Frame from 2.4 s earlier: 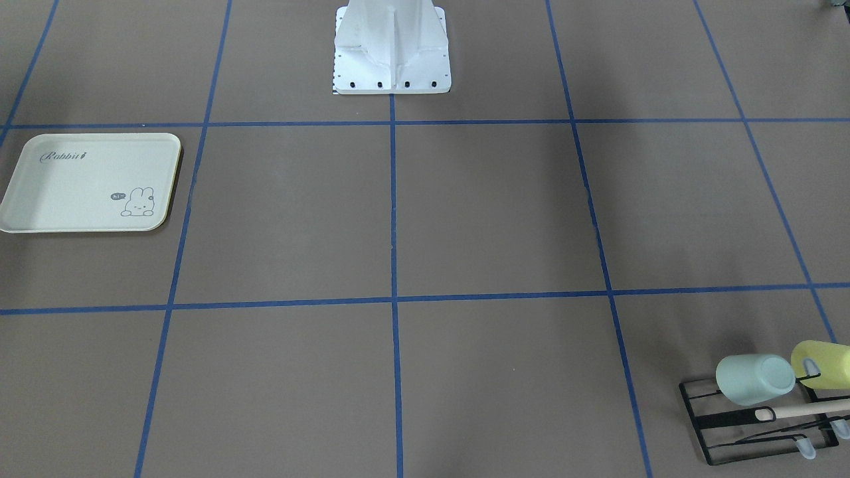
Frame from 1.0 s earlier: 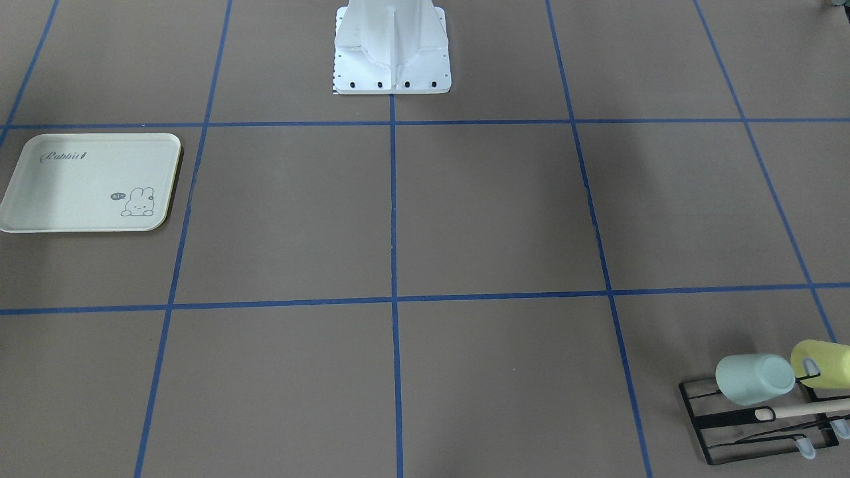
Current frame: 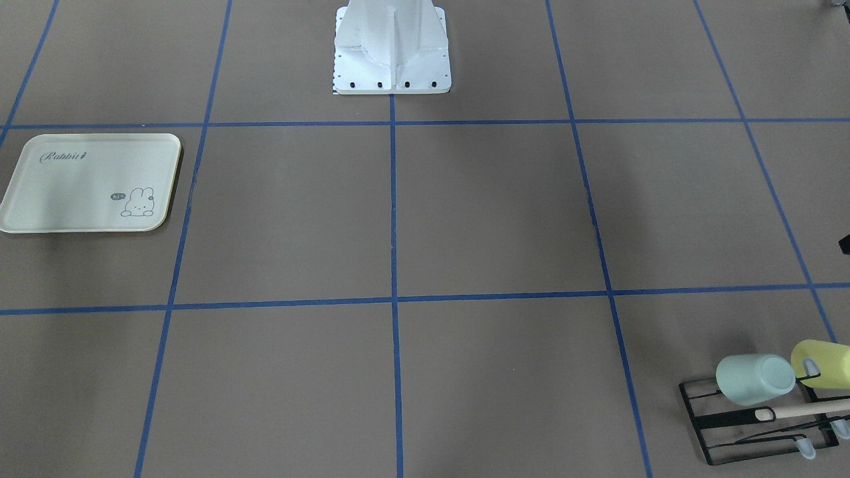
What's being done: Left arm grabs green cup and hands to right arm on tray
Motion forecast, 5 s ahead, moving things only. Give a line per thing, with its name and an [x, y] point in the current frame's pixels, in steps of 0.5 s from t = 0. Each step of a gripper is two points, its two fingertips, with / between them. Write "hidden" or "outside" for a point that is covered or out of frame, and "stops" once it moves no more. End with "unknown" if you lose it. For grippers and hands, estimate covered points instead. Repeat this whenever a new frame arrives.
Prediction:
pale green cup: [754, 378] [754, 378] [754, 378] [754, 378] [755, 379] [757, 379] [758, 379] [765, 377] [789, 365] [812, 353] [799, 338]
robot's left gripper: outside/[837, 248] [841, 327]/[777, 320] [808, 363]/[747, 356] [794, 368]/[734, 361] [792, 368]/[733, 362] [782, 368]/[736, 363] [780, 369]/[740, 365] [793, 370]/[751, 366] [816, 357]/[776, 351] outside/[817, 330] [849, 322]/[815, 318]
robot's right gripper: outside outside outside outside outside outside outside outside outside outside [8, 257]/outside

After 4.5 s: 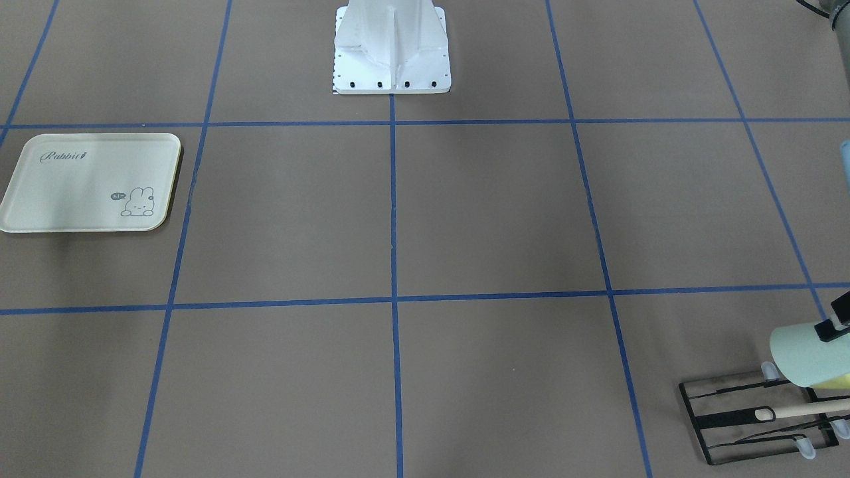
pale green cup: [813, 353] [799, 338] [729, 293] [627, 231] [525, 169] [471, 120] [420, 73] [399, 51] [387, 38] [376, 24] [369, 18]
robot's left gripper: outside/[816, 331] outside/[817, 319] [757, 280]/[728, 280] [645, 223]/[622, 223] [551, 152]/[529, 149] [478, 107]/[456, 102] [445, 66]/[425, 55] [417, 35]/[397, 17] [409, 29]/[389, 12] [405, 20]/[385, 0] [400, 15]/outside
robot's right gripper: outside [7, 258]/outside [43, 250]/outside [88, 227]/[42, 251] [129, 188]/[98, 219] [172, 141]/[157, 183] [200, 90]/[203, 142] [233, 35]/[250, 96] outside/[298, 52] outside/[330, 35] outside/[338, 29]

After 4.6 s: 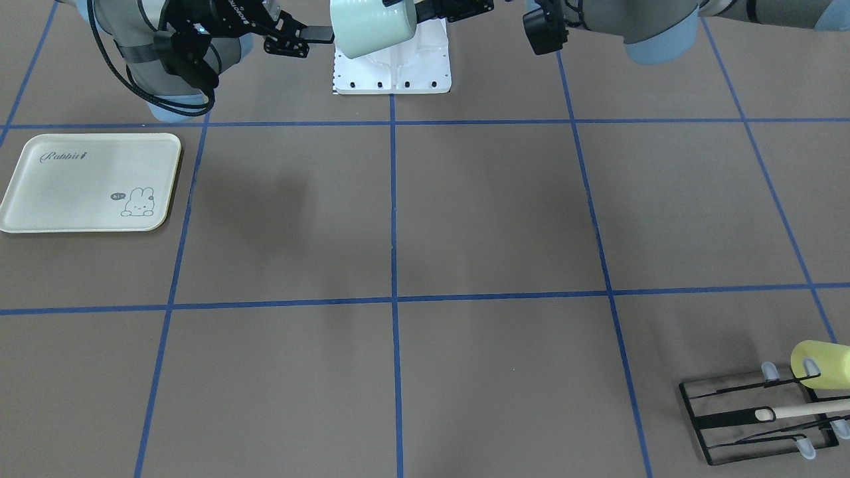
pale green cup: [373, 21] [368, 17] [362, 13] [359, 12] [358, 16] [356, 19] [352, 27] [329, 61] [254, 129] [178, 197] [108, 232]
robot's left gripper: [405, 19]/outside [399, 14]/outside [393, 10]/outside [391, 8]/outside [391, 8]/outside [391, 7]/outside [394, 9]/outside [406, 28]/outside [454, 85]/[426, 60] [551, 152]/[522, 133] [700, 194]/[664, 181]
robot's right gripper: outside/[333, 34] outside/[340, 28] outside/[348, 27] outside/[352, 20] outside/[351, 8] outside/[348, 2] outside/[344, 1] [336, 43]/[337, 46] [306, 132]/[305, 134] [224, 203]/[222, 204] [100, 240]/[98, 241]

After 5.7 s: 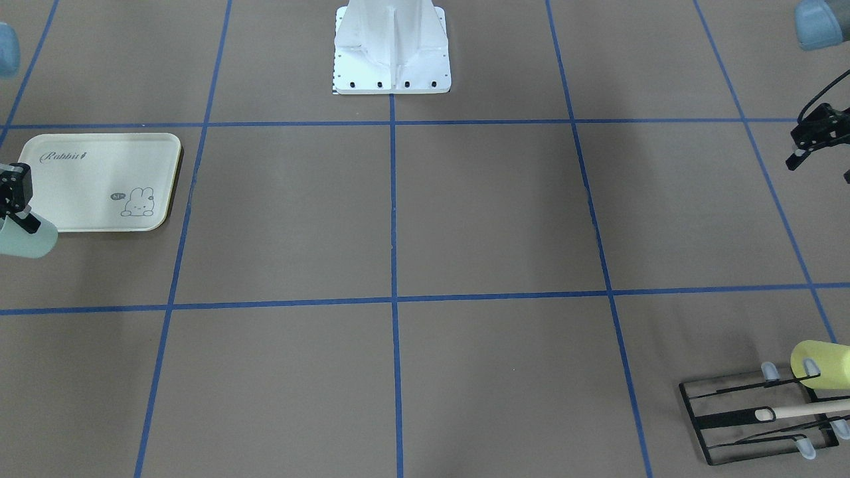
pale green cup: [17, 235] [26, 202] [36, 187] [46, 174] [59, 172] [74, 181] [81, 185] stops
robot's left gripper: [839, 180]/[786, 168] outside/[838, 147] outside/[842, 144] outside/[843, 135] outside/[849, 116] outside stops
robot's right gripper: [37, 229]/[34, 230] [52, 201]/[49, 201] [53, 173]/[50, 173] [71, 167]/[68, 167] [81, 169]/[78, 170] [93, 180]/[90, 180] [118, 178]/[86, 184] [104, 162]/[52, 173] [41, 169]/outside outside outside

